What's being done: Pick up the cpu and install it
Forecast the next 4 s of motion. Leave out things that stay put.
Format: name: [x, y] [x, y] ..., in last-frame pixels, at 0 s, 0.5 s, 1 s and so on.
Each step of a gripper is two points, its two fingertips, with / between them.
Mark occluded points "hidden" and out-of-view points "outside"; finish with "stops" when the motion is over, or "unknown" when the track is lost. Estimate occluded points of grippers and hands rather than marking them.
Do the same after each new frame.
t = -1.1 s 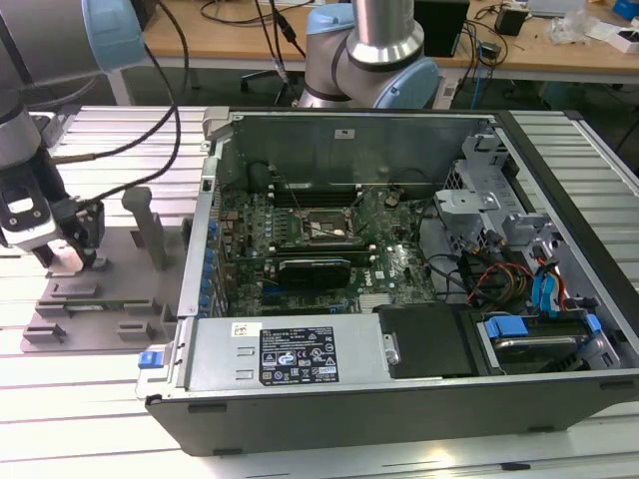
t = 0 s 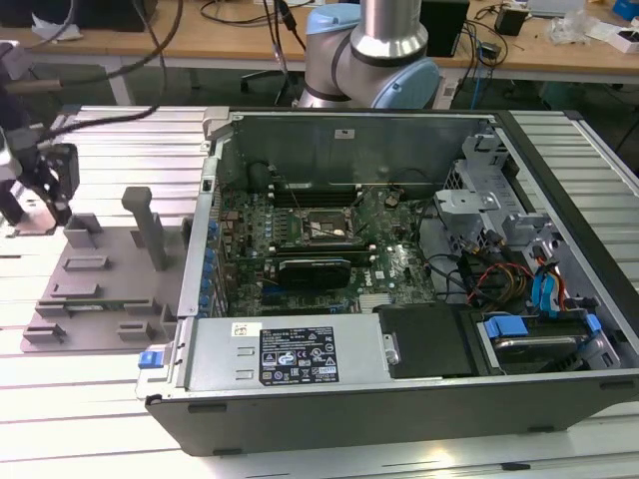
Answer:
silver square CPU: [36, 221] [24, 204] [13, 188] [2, 168] [0, 162] [0, 162] [13, 163] [30, 163] [53, 163]
gripper: [66, 226]/[24, 227] [55, 209]/[10, 209] [44, 193]/outside [33, 175]/outside [31, 174]/outside [32, 174]/outside [56, 173]/[8, 173] [78, 173]/[30, 172] [95, 173]/[49, 172]

